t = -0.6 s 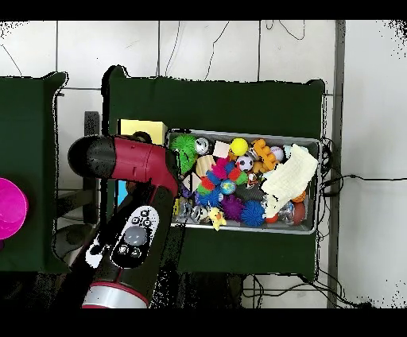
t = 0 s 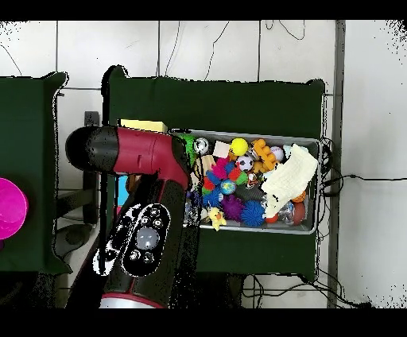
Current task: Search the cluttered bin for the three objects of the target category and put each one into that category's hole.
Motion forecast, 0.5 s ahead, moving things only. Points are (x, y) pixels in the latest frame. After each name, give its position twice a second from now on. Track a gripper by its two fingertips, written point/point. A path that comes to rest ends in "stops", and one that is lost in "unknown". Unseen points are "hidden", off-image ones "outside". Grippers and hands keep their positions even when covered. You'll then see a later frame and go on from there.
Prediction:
gripper: (149, 146)/(149, 146) (134, 143)/(134, 143)

